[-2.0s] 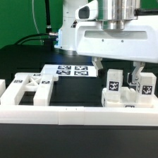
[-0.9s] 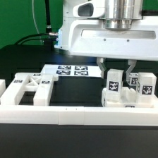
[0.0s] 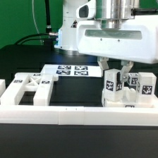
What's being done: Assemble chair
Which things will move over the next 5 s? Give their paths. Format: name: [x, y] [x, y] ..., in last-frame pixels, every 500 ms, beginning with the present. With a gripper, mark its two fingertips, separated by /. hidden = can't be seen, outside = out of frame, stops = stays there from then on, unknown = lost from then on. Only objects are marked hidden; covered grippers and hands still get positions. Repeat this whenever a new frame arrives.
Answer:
gripper: [109, 78]/[119, 80] [111, 78]/[115, 81] [110, 77]/[116, 83] [106, 77]/[121, 83] [100, 78]/[126, 82] [97, 78]/[128, 80] [103, 79]/[122, 79] [106, 79]/[120, 80] [107, 79]/[119, 81] [108, 79]/[115, 81] [111, 78]/[112, 81]

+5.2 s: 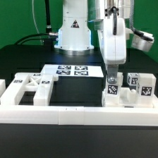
gripper: [110, 78]/[112, 82] [107, 78]/[119, 83] [103, 77]/[127, 82] [98, 77]/[129, 80] [106, 78]/[120, 79] [107, 78]/[120, 79] [108, 77]/[117, 80] [111, 77]/[116, 80] [114, 78]/[113, 81] [114, 75]/[115, 82] [110, 76]/[123, 81]

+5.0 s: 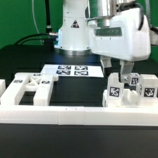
white chair leg: [116, 90] [116, 90] [116, 90] [114, 90] [114, 90] [114, 90] [114, 90] [111, 90] stops
white chair leg: [149, 90] [149, 90] [149, 90] [149, 90] [148, 90] [147, 90] [147, 91] [145, 91] stops
gripper: [110, 76]/[123, 81] [103, 76]/[130, 80] [100, 77]/[131, 80] [108, 78]/[122, 79] [110, 77]/[120, 80] [111, 77]/[118, 80] [115, 77]/[115, 80] [114, 77]/[112, 80] [114, 74]/[122, 81] [105, 72]/[126, 78] [103, 68]/[129, 72]

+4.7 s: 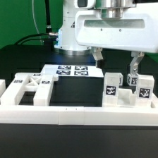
white chair seat: [127, 101] [127, 101] [127, 101] [127, 101] [127, 101] [127, 101] [127, 101] [127, 101] [127, 101] [125, 101] [123, 100]
white chair leg: [145, 91] [145, 91] [145, 91] [145, 91] [145, 91] [145, 91] [145, 91] [145, 91] [144, 91] [143, 90] [142, 89]
gripper: [103, 68]/[129, 72] [103, 68]/[129, 72] [99, 65]/[126, 68] [97, 65]/[124, 67] [93, 71]/[123, 73] [91, 78]/[120, 79] [90, 84]/[118, 86] [85, 91]/[114, 93] [88, 97]/[116, 99] [93, 101]/[118, 103] [97, 101]/[111, 103]

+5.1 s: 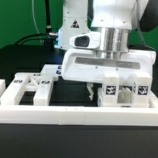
white chair leg: [111, 88] [105, 88] [102, 87] [102, 87] [102, 87] [99, 86] [93, 84] [85, 66] [83, 66] [82, 72] [79, 78]
white chair seat: [123, 100] [119, 100] [116, 99] [116, 99] [116, 99] [113, 99] [107, 97] [99, 82] [98, 77] [97, 76] [94, 76]
white chair leg: [142, 88] [137, 88] [134, 88] [134, 88] [133, 88] [131, 88] [125, 87] [118, 69] [116, 68] [113, 73] [110, 79]
gripper: [96, 100]/[109, 101] [89, 83]/[89, 83] [89, 82]/[90, 82] [79, 89]/[101, 91] [73, 96]/[100, 99] [76, 98]/[91, 100] [83, 98]/[85, 98] [79, 83]/[80, 83] [76, 76]/[77, 76] [78, 70]/[80, 70] [76, 70]/[77, 70]

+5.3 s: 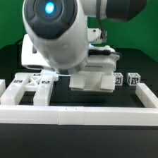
white chair leg: [78, 81] [74, 83] [71, 85] stops
white chair leg: [108, 82] [100, 87] [91, 92] [90, 93] stops
gripper: [73, 69]/[74, 69] [70, 69]/[74, 69] [59, 71]/[81, 73] [45, 67]/[71, 67] [42, 66]/[68, 66] [33, 74]/[62, 73] [24, 76]/[53, 77] [24, 83]/[53, 84] [23, 84]/[51, 83] [25, 85]/[54, 83] [27, 90]/[55, 89]

